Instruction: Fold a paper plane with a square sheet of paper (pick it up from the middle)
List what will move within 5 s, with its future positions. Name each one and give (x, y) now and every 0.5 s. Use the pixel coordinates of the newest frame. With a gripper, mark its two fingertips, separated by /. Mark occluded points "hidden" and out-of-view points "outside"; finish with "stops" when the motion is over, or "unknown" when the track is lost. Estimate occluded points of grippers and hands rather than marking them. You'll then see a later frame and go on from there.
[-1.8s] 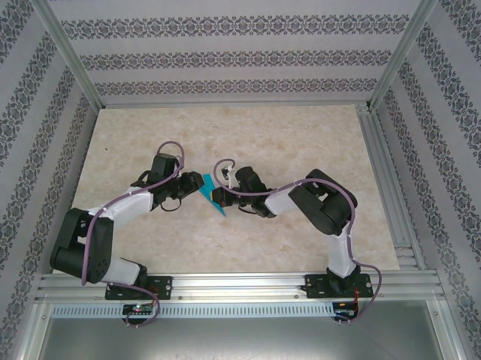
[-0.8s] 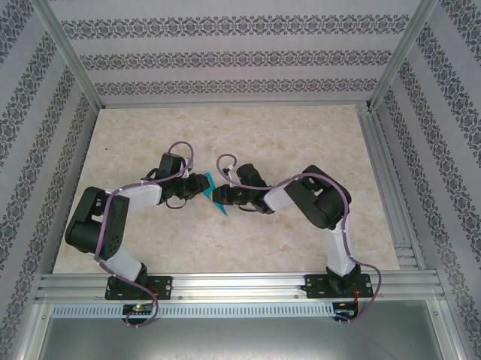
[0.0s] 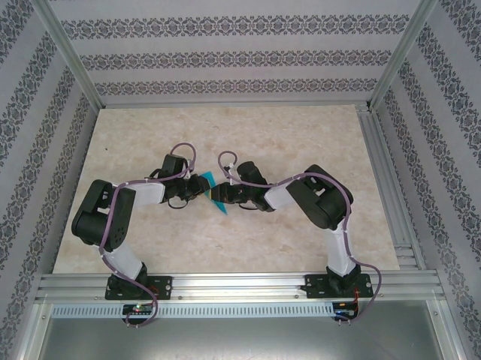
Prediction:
robot's right gripper: (209, 195)/(212, 196) (213, 196)/(218, 196) (213, 205)/(221, 201) (210, 201)/(218, 196) (214, 201)/(217, 199) (215, 200)/(215, 200) stops

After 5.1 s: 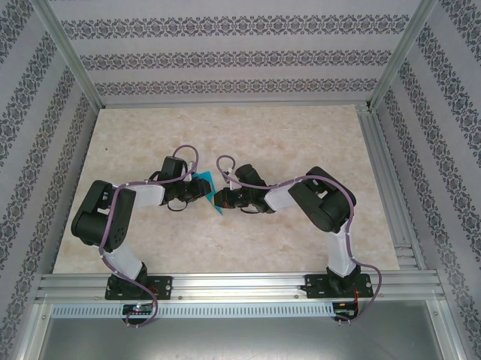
robot's left gripper: (206, 192)/(211, 190) (205, 193)/(209, 190) (205, 192)/(209, 190) (205, 192)/(209, 190) (206, 192)/(210, 189) (207, 181)/(213, 179) (204, 181)/(210, 179) (203, 184)/(208, 182) stops

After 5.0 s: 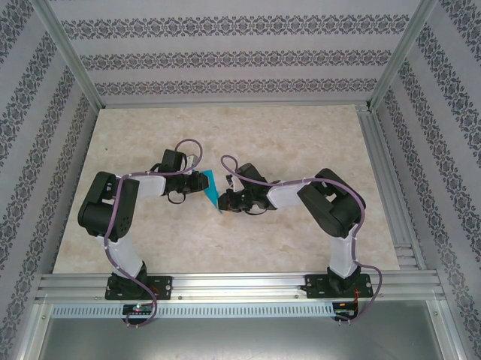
robot's right gripper: (218, 207)/(219, 208) (220, 210)/(221, 210) (221, 202)/(226, 202) (212, 195)/(214, 195) (212, 202)/(213, 202) (214, 205)/(215, 205) (215, 207)/(216, 207) (216, 213)/(218, 213) (222, 219)/(225, 218) (208, 203)/(211, 203) (214, 209)/(216, 209)

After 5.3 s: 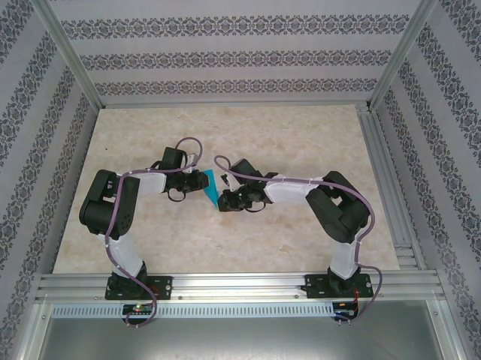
teal folded paper plane: (210, 186) (210, 187) (214, 191) (215, 192) stops
robot's left gripper: (204, 185)/(208, 183) (204, 185)/(208, 183) (207, 185)/(212, 183) (210, 190)/(215, 189) (209, 187)/(213, 186) (204, 181)/(209, 179) (203, 180)/(207, 178) (190, 175)/(195, 172) (175, 166)/(187, 160) (182, 180)/(199, 174) (200, 194)/(217, 189)
robot's right gripper: (219, 209)/(221, 209) (208, 200)/(210, 200) (215, 206)/(217, 206) (216, 207)/(217, 207) (217, 208)/(218, 208) (218, 208)/(219, 209) (218, 208)/(219, 208) (217, 208)/(219, 208) (213, 188)/(226, 188) (254, 169)/(277, 171) (261, 176)/(284, 179)

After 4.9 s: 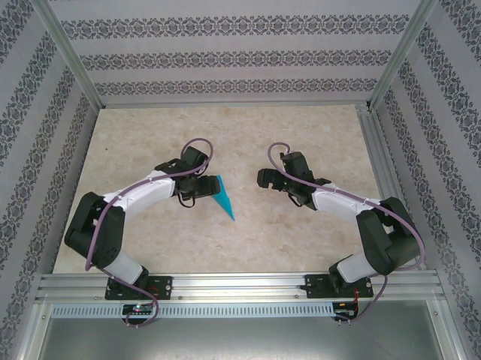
teal folded paper plane: (218, 193) (218, 193) (217, 194) (228, 187) (247, 175) (253, 181) (248, 187) (246, 188) (245, 188) (245, 189) (244, 183)
robot's left gripper: (196, 194)/(215, 190) (206, 194)/(216, 191) (204, 197)/(210, 195) (213, 189)/(213, 189) (236, 172)/(237, 172) (243, 179)/(244, 179) (236, 184)/(236, 184) (232, 185)/(232, 185) (232, 186)/(233, 186) (221, 189)/(228, 186) (194, 187)/(212, 179)
robot's right gripper: (261, 176)/(284, 179) (260, 176)/(283, 179) (260, 177)/(282, 179) (260, 176)/(282, 179) (269, 164)/(288, 169) (264, 180)/(281, 184) (251, 189)/(264, 192) (244, 193)/(254, 195) (243, 195)/(251, 196) stops

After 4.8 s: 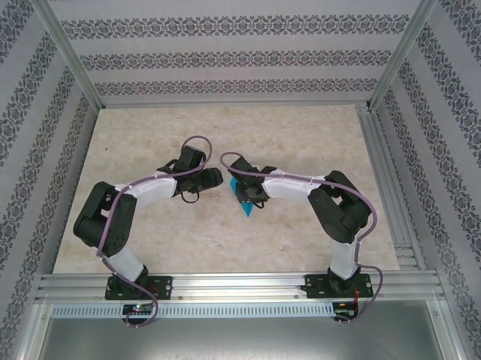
teal folded paper plane: (244, 190) (244, 173) (243, 156) (243, 152) stops
robot's left gripper: (205, 185)/(219, 180) (179, 190)/(201, 180) (170, 192)/(192, 183) (170, 192)/(193, 183) (171, 194)/(194, 185) (171, 194)/(194, 185) (168, 188)/(192, 179) (142, 165)/(168, 156) (131, 174)/(159, 168) (137, 169)/(164, 168) (145, 165)/(170, 166)
robot's right gripper: (244, 197)/(249, 197) (248, 195)/(249, 195) (244, 162)/(245, 163) (245, 160)/(247, 160) (243, 163)/(248, 162) (243, 162)/(249, 162) (238, 147)/(255, 148) (284, 128)/(313, 132) (334, 163)/(362, 172) (323, 160)/(350, 165) (319, 157)/(346, 161)

